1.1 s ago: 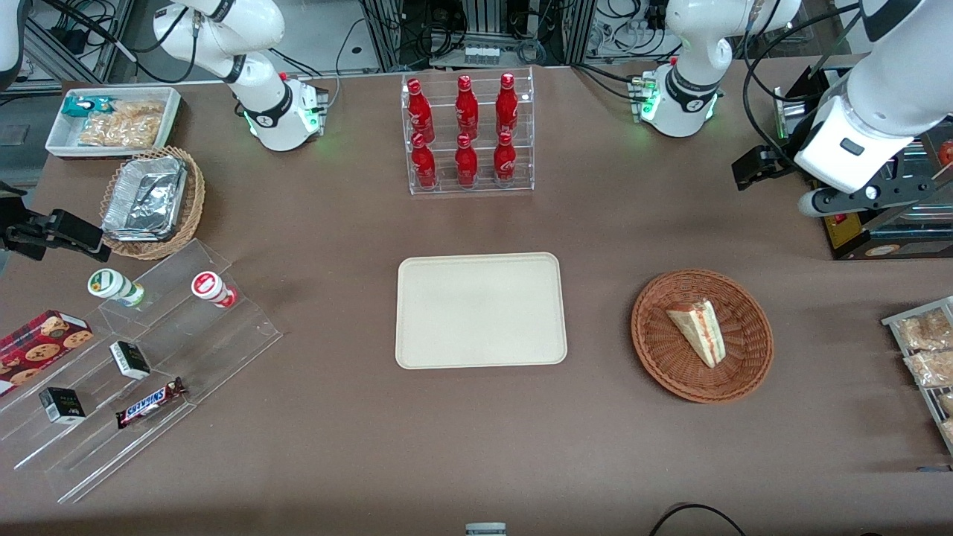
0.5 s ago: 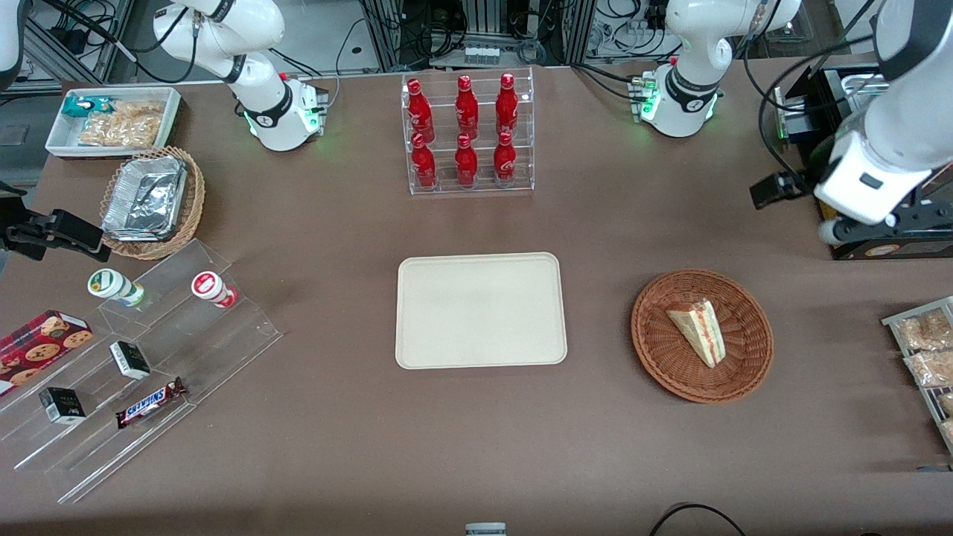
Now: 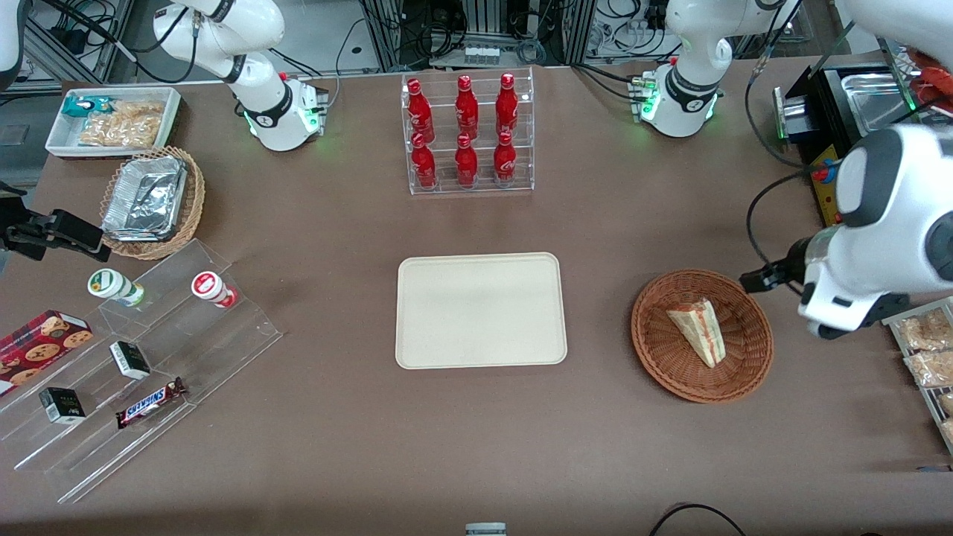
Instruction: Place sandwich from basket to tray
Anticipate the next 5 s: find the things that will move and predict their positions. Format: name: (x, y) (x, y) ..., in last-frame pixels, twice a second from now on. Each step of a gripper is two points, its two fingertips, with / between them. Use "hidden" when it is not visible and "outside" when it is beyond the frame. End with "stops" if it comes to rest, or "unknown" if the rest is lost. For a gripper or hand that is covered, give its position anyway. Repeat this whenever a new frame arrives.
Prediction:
triangular sandwich: (698, 331) (698, 331) (698, 331) (698, 331) (676, 331) (642, 330) (558, 317) (490, 306) stops
gripper: (748, 278)/(795, 256) (707, 317)/(743, 292) (698, 327)/(729, 300) (685, 333)/(712, 308) (691, 326)/(699, 319) (632, 314)/(638, 311) (522, 287)/(529, 286) (485, 290)/(493, 288) (474, 302)/(508, 298) (495, 310)/(540, 301) (630, 288)/(684, 273)

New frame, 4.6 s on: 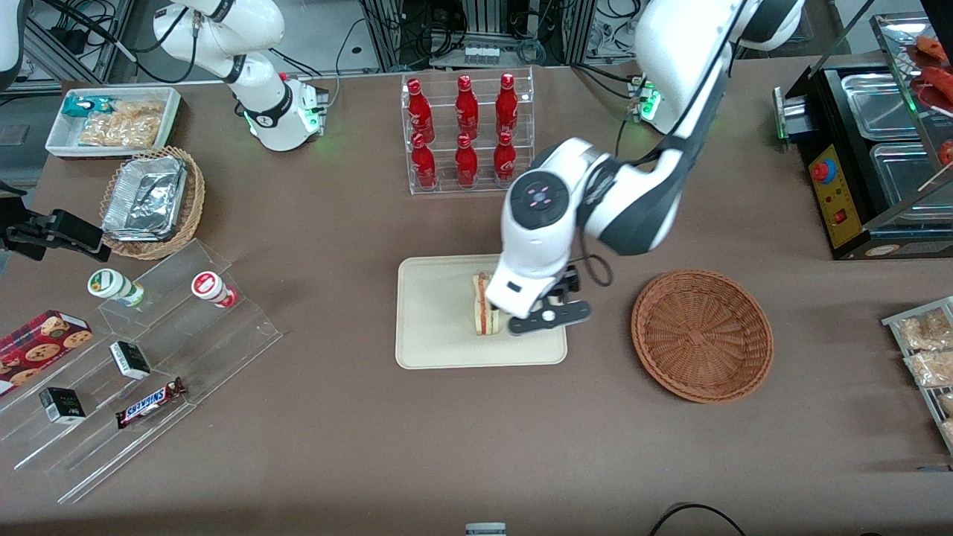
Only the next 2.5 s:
gripper: (510, 309)/(557, 298) (663, 280)/(719, 265) (771, 220)/(832, 210) (764, 188)/(826, 182) (759, 182)/(822, 176) unknown

